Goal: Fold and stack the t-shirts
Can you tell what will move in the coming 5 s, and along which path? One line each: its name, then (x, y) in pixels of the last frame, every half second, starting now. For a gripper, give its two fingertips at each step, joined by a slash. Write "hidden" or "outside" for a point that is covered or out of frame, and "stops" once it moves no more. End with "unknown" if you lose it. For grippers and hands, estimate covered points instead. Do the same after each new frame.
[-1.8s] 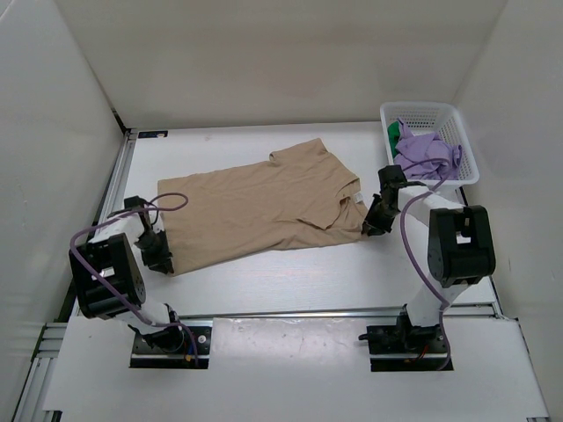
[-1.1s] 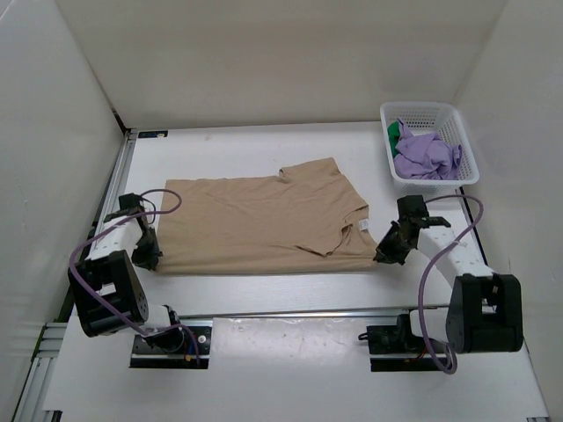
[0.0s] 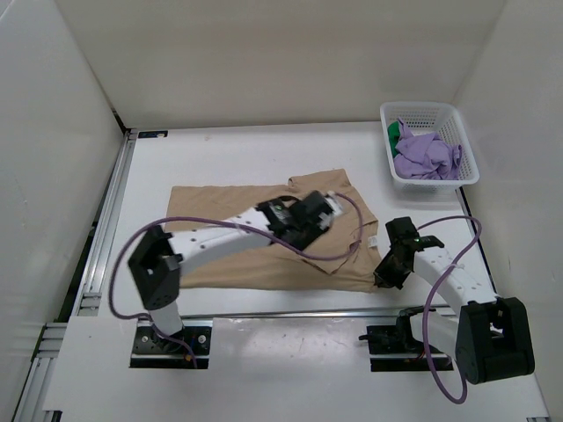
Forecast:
robot's left gripper: (291, 231)/(300, 242) (338, 257)/(344, 267) (332, 262)/(338, 272) (323, 264)/(329, 273) (325, 265)/(331, 276) (328, 269)/(333, 276) (330, 272)/(330, 272) (310, 242)/(310, 242) (301, 227)/(302, 228) (300, 228)/(313, 238) (302, 244)/(313, 251)

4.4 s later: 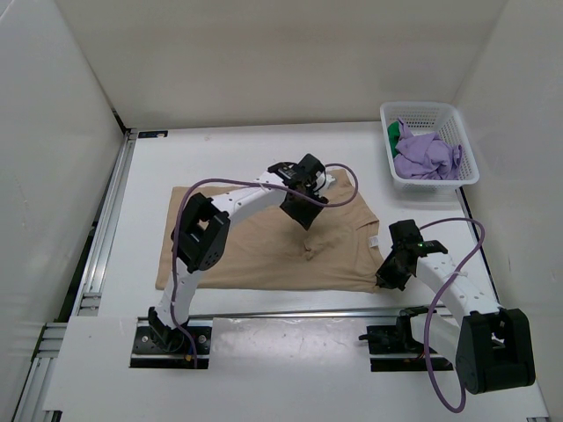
tan t-shirt: (273, 236) (273, 236) (273, 236) (273, 236) (273, 236) (272, 237) (271, 240) (270, 243) (273, 245) stops
robot's left gripper: (296, 219)/(308, 229) (303, 241)/(314, 249) (308, 247)/(308, 247) (297, 236)/(305, 242) (239, 219)/(258, 229) (146, 292)/(171, 285) (169, 283)/(172, 283) (157, 288)/(158, 287) (138, 299)/(161, 292) (120, 200)/(144, 192) (149, 203)/(170, 197)
robot's right gripper: (380, 284)/(380, 284) (380, 284)/(380, 284) (380, 284)/(380, 284) (380, 284)/(380, 284) (380, 284)/(380, 284) (380, 284)/(380, 284) (380, 284)/(380, 284) (383, 282)/(383, 282) (380, 269)/(400, 285) (346, 157)/(369, 166) (328, 175)/(347, 182)

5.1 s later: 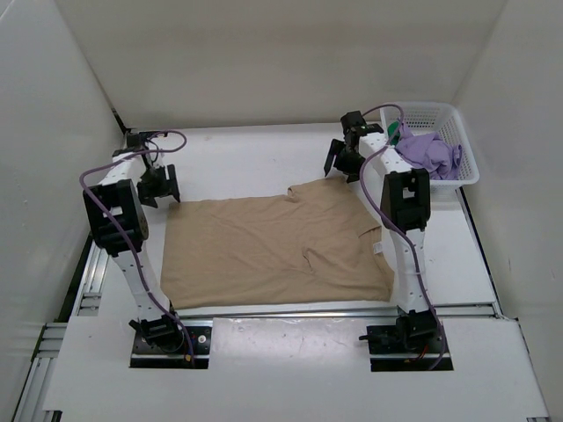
tan t-shirt: (276, 247) (276, 249) (275, 252) (274, 260) (277, 266) stops
robot's left gripper: (158, 206)/(178, 201) (170, 204)/(174, 202) (174, 212)/(174, 212) (165, 226)/(165, 226) (167, 237)/(167, 237) (169, 252)/(169, 252) (147, 241)/(162, 239) (258, 179)/(275, 186) (309, 228)/(322, 237) (320, 232)/(321, 233) (318, 234)/(321, 237)
robot's right gripper: (327, 176)/(346, 183) (335, 186)/(336, 187) (334, 194)/(334, 194) (358, 237)/(358, 237) (355, 239)/(355, 239) (351, 249)/(351, 249) (349, 249)/(350, 249) (349, 251)/(353, 252) (351, 249)/(360, 250) (357, 251)/(364, 254) (359, 255)/(359, 255)

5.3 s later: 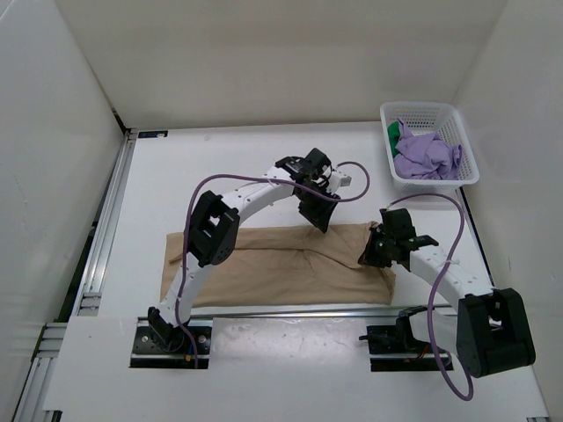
robot's left gripper: (319, 227)/(326, 232) (320, 240)/(321, 240) (321, 233)/(321, 233) (309, 267)/(310, 268) (301, 270)/(310, 276) (299, 248)/(312, 255) (309, 255)/(317, 259) (313, 259)/(313, 259) (309, 268)/(309, 268) (294, 292)/(299, 297) (313, 247)/(320, 253)
robot's right gripper: (360, 260)/(360, 260) (360, 260)/(360, 260) (362, 259)/(362, 259) (362, 262)/(364, 263) (360, 252)/(365, 254) (353, 242)/(361, 245) (353, 245)/(358, 246) (356, 246)/(356, 246) (361, 271)/(361, 271) (362, 283)/(363, 284) (359, 275)/(367, 279)

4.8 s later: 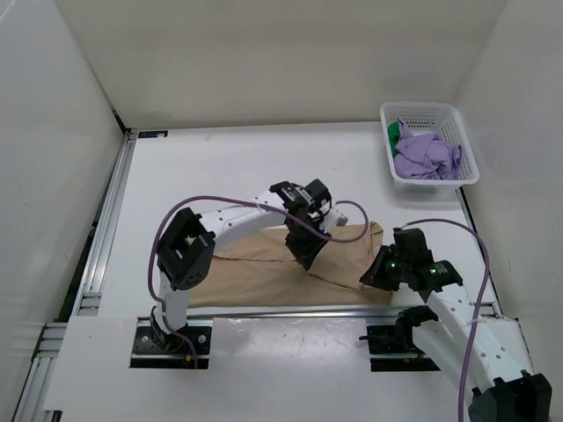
robot's left gripper: (304, 264)/(309, 270) (311, 258)/(318, 264) (312, 268)/(312, 268) (306, 277)/(306, 277) (301, 281)/(304, 283) (285, 246)/(289, 248) (187, 240)/(193, 241) (162, 258)/(177, 258) (164, 264)/(179, 264) (164, 269)/(179, 268) (164, 269)/(179, 268)
robot's right gripper: (361, 279)/(363, 280) (358, 272)/(366, 277) (358, 275)/(365, 278) (359, 274)/(359, 274) (358, 293)/(358, 293) (353, 283)/(358, 285) (338, 262)/(338, 262) (322, 271)/(322, 271) (318, 249)/(318, 249) (316, 262)/(316, 262) (305, 278)/(305, 278)

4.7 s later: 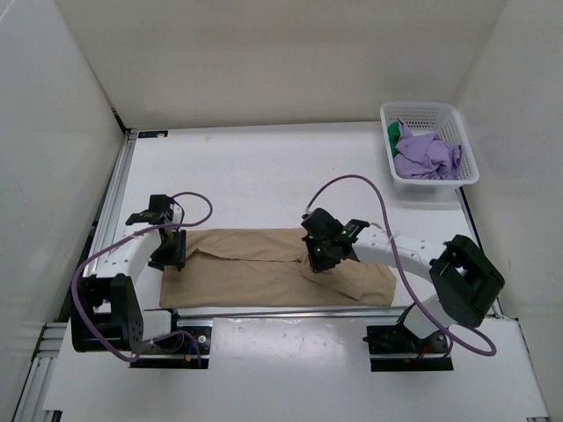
robot's left gripper: (164, 269)/(179, 268) (164, 268)/(179, 268) (168, 272)/(184, 275) (163, 270)/(179, 273) (167, 261)/(182, 266) (172, 252)/(186, 256) (173, 257)/(183, 260) (162, 260)/(176, 263) (190, 233)/(206, 236) (183, 264)/(196, 268) (193, 248)/(213, 251)
robot's right gripper: (313, 269)/(313, 269) (303, 282)/(303, 282) (306, 267)/(306, 267) (322, 283)/(322, 283) (323, 290)/(323, 290) (327, 285)/(327, 285) (348, 281)/(348, 281) (351, 276)/(351, 276) (352, 277)/(352, 277) (353, 278)/(353, 278) (358, 276)/(358, 276)

